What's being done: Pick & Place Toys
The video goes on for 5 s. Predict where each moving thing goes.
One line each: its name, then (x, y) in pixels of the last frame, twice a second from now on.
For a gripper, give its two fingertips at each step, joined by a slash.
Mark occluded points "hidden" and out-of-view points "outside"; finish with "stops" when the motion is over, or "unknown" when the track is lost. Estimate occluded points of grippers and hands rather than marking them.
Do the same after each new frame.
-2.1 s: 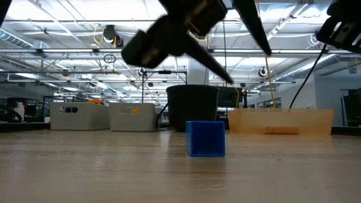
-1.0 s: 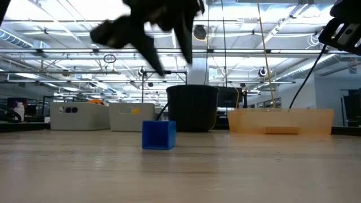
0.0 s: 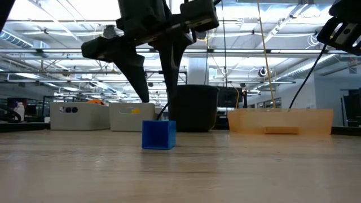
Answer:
blue hollow cube: (159, 135) (159, 135) (159, 135) (159, 135) (162, 135) (166, 134) (171, 104) (169, 64) (143, 63) (133, 77) (144, 95)
robot's left gripper: (144, 102)/(168, 97) (153, 105)/(188, 96) (132, 138)/(182, 135) (140, 145)/(192, 139) (148, 143)/(187, 139) (157, 142)/(179, 140) (165, 123)/(184, 120) (173, 62)/(185, 56) (143, 62)/(151, 61) (132, 76)/(138, 76) (142, 96)/(149, 96)
robot's right gripper: outside outside outside outside outside outside outside outside outside/(247, 17) (229, 14)/(225, 39) (227, 20)/(225, 45)

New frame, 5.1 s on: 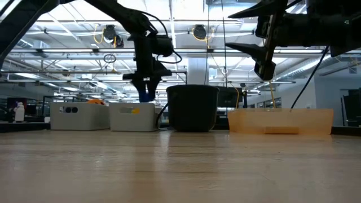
robot's left gripper: (145, 98)/(151, 98) (149, 105)/(156, 105) (147, 105)/(157, 105) (158, 72)/(165, 67) (142, 7)/outside outside (115, 6)/outside (114, 19)/(112, 9) (114, 37)/(113, 29) (114, 39)/(113, 31) (108, 29)/(106, 20)
robot's right gripper: (227, 20)/(225, 45) (229, 17)/(226, 43) (229, 19)/(226, 45) (226, 19)/(222, 44) (238, 2)/(234, 15) (261, 17)/(261, 18) (274, 28)/(274, 28) (280, 45)/(280, 46) (271, 60)/(271, 60) stops

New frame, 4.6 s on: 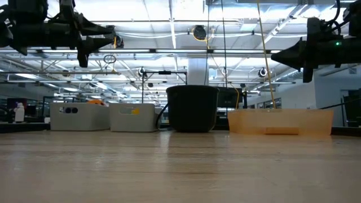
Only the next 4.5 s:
robot's left gripper: (114, 39)/(113, 31) (104, 20)/(101, 11) (93, 1)/outside (98, 44)/(94, 35) (98, 64)/(96, 56) stops

